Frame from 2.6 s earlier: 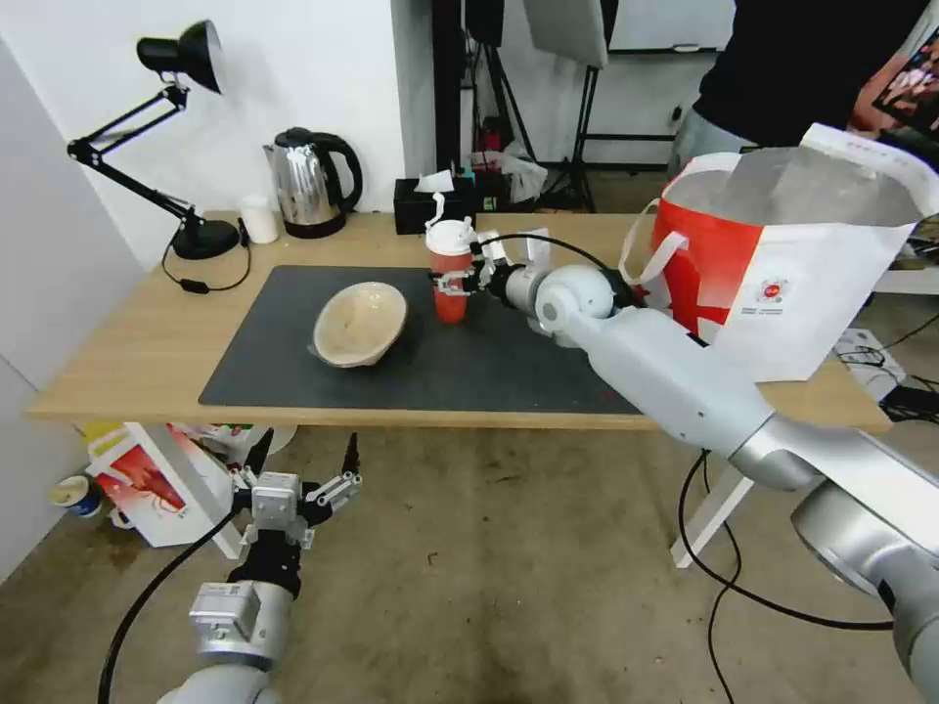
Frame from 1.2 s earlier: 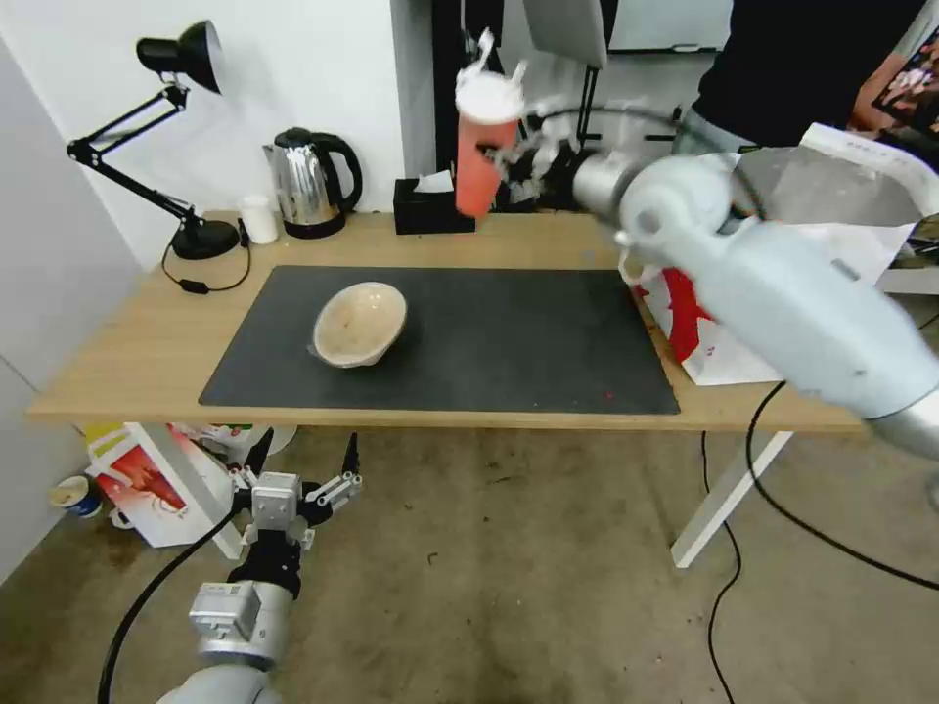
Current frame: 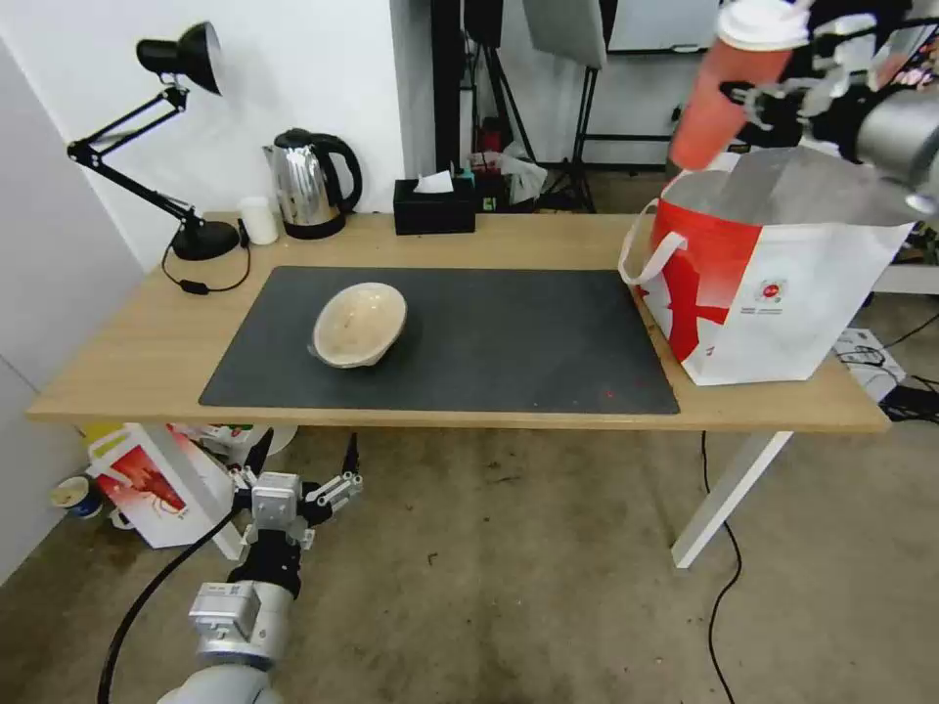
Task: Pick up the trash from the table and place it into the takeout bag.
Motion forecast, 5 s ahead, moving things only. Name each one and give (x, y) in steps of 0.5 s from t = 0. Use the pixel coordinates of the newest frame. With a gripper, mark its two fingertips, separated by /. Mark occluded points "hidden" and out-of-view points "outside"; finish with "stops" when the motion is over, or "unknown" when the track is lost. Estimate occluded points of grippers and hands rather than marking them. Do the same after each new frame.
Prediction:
red cup with white lid: (734, 81) (758, 116) (782, 151) (805, 186) hidden hidden hidden hidden hidden hidden hidden
right gripper: (720, 88)/(757, 67) (745, 119)/(779, 97) (769, 150)/(800, 127) (794, 180)/(822, 157) (773, 147)/(826, 116) (753, 114)/(831, 76) (741, 67)/(846, 40) (742, 70)/(869, 70) (729, 169)/(853, 174) (692, 256)/(804, 261) (655, 342)/(755, 348)

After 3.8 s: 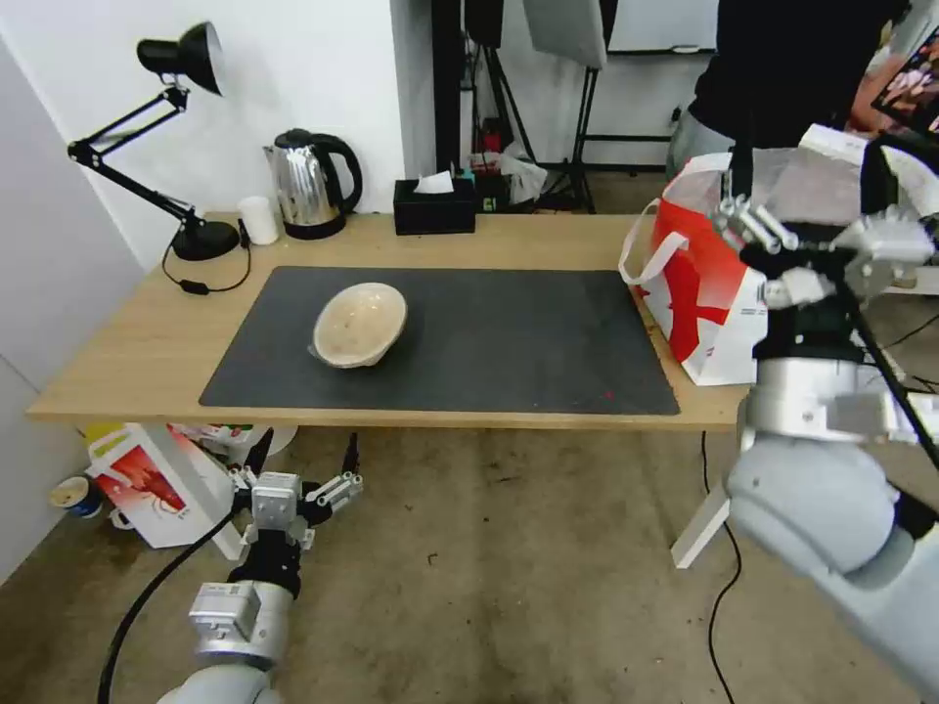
right gripper: (744, 135)/(873, 139) (707, 221)/(824, 226) (669, 308)/(775, 313) (646, 367)/(744, 374) (644, 386)/(740, 395) (642, 406)/(737, 416) (635, 414)/(728, 422) (628, 420)/(721, 424) (626, 427)/(718, 430) stops

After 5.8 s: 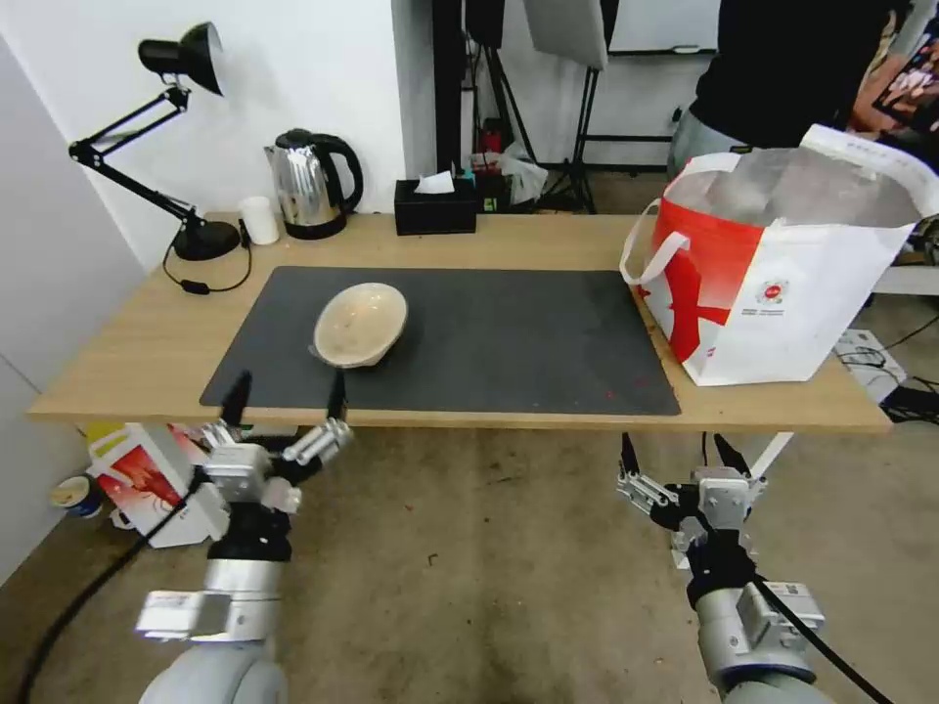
left gripper: (246, 371)/(339, 368) (210, 339)/(304, 328) (216, 357)/(284, 326) (236, 392)/(283, 346) (256, 411)/(291, 357) (255, 406)/(286, 348) (251, 393)/(281, 334) (247, 377)/(279, 318) (244, 362)/(277, 304) (255, 362)/(286, 306) (265, 361)/(296, 307)

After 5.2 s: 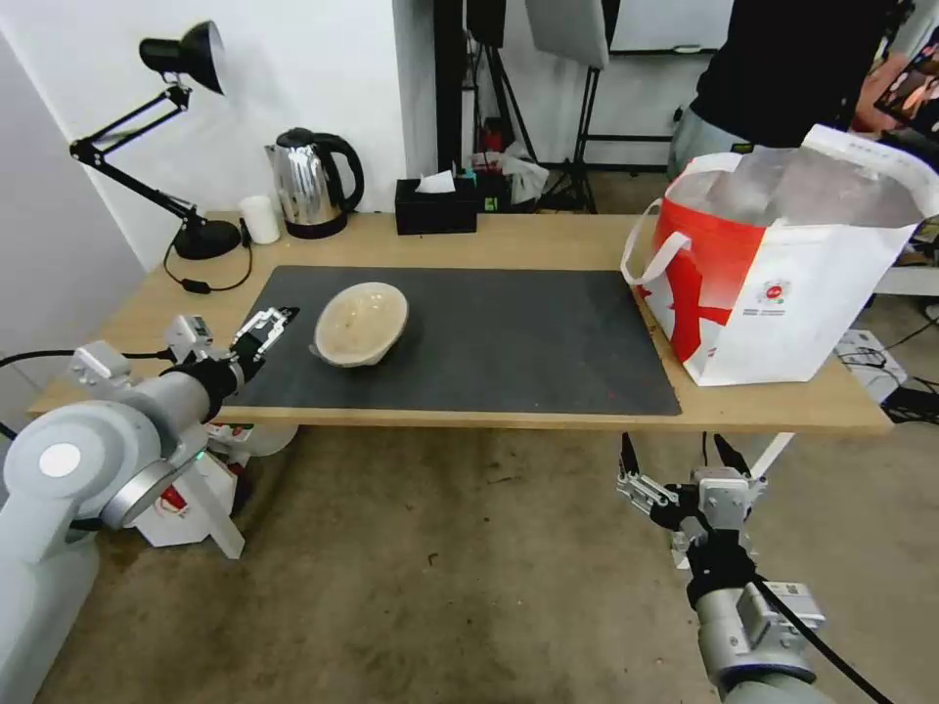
beige disposable bowl: (359, 324) (359, 324) (359, 324) (359, 324) (359, 324) (359, 324) (359, 324) (359, 324) (368, 322) (379, 320) (387, 233)
left gripper: (268, 361)/(299, 308) (282, 359)/(310, 309) (298, 368)/(332, 317) (308, 368)/(340, 318) (314, 366)/(345, 317) (322, 365)/(351, 317) (329, 365)/(359, 319) (337, 365)/(367, 321) (343, 358)/(363, 329) (348, 348)/(356, 338) (350, 267)/(355, 260)

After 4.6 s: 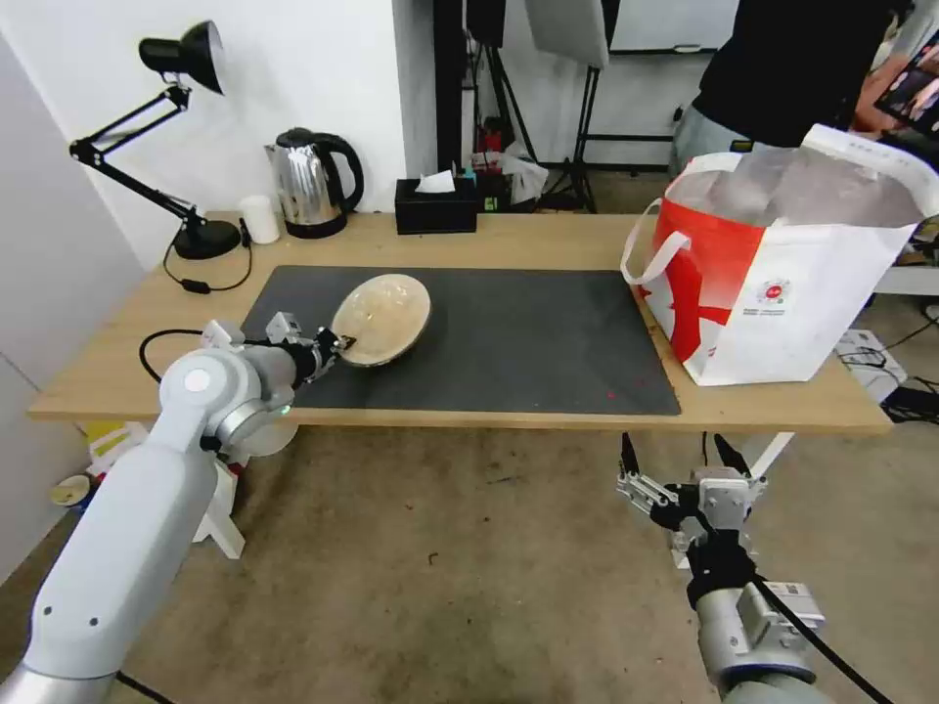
beige disposable bowl: (381, 320) (389, 211) (396, 103) (538, 14) (716, 4) (794, 67) (771, 127) (735, 153) hidden hidden hidden
left gripper: (349, 346)/(355, 340) (350, 247)/(355, 240) (351, 148)/(355, 139) (483, 34)/(487, 26) (651, 13)/(654, 6) (721, 76)/(726, 70) (711, 132)/(715, 126) (690, 158)/(696, 148) (706, 170)/(720, 151) (722, 183)/(743, 154) (694, 165)/(723, 136)

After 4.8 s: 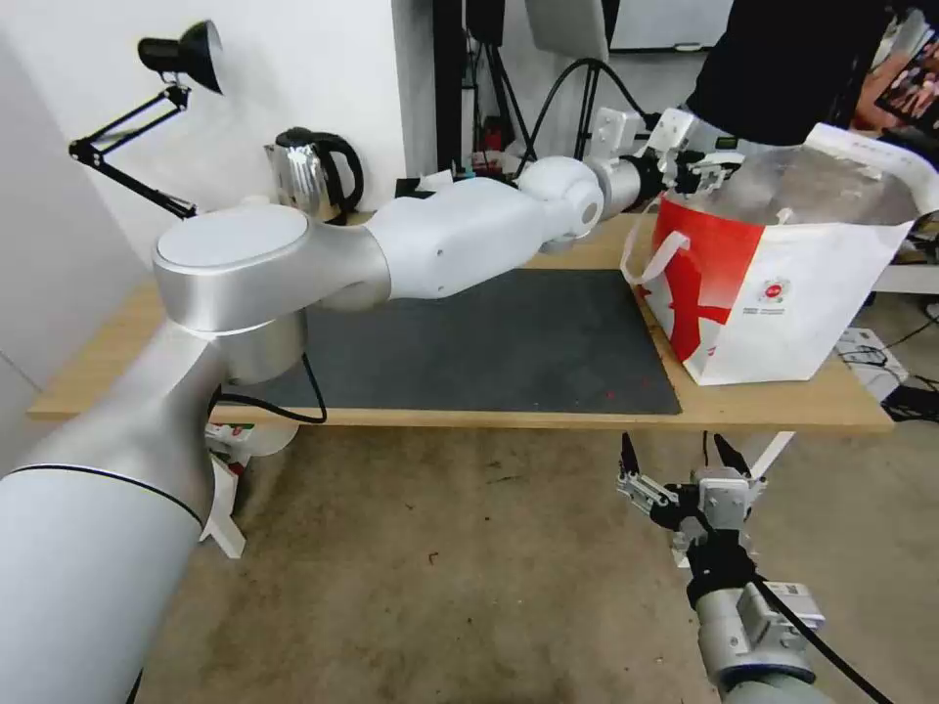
left gripper: (732, 191)/(757, 155) (637, 126)/(672, 106) (541, 61)/(588, 56) (365, 3)/(437, 44) (239, 95)/(327, 122) (275, 247)/(354, 257) (286, 322)/(368, 327) (287, 369)/(372, 371) (288, 399)/(373, 399) (295, 416)/(379, 417) (291, 421)/(373, 421)

